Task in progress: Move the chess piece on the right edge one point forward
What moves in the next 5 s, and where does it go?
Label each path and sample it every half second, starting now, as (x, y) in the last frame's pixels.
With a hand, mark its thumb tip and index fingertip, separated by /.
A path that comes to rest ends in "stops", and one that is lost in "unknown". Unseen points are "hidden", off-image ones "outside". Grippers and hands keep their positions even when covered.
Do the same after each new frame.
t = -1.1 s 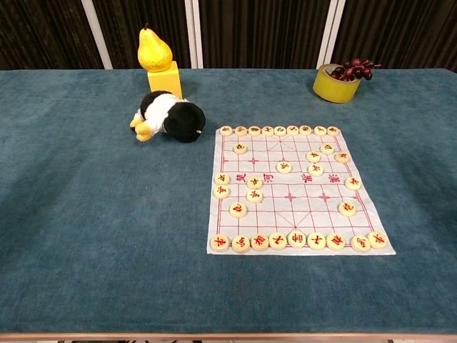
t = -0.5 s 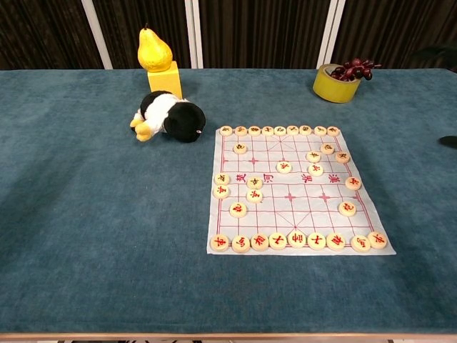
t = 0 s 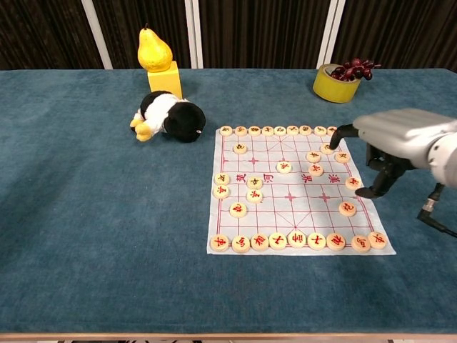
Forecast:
round cream chess piece with red character: (353, 184) (353, 184) (353, 184) (353, 184) (353, 184) (352, 184) (351, 177) (349, 167) stops
grey and black robot hand: (356, 192)/(332, 148) (346, 189)/(333, 160) (351, 191)/(343, 168) (350, 190)/(345, 171) (351, 190)/(347, 174) (352, 190)/(350, 176) (351, 183)/(349, 170) (349, 172)/(347, 159) (348, 172)/(347, 160) (350, 172)/(349, 158) (362, 165)/(355, 139)

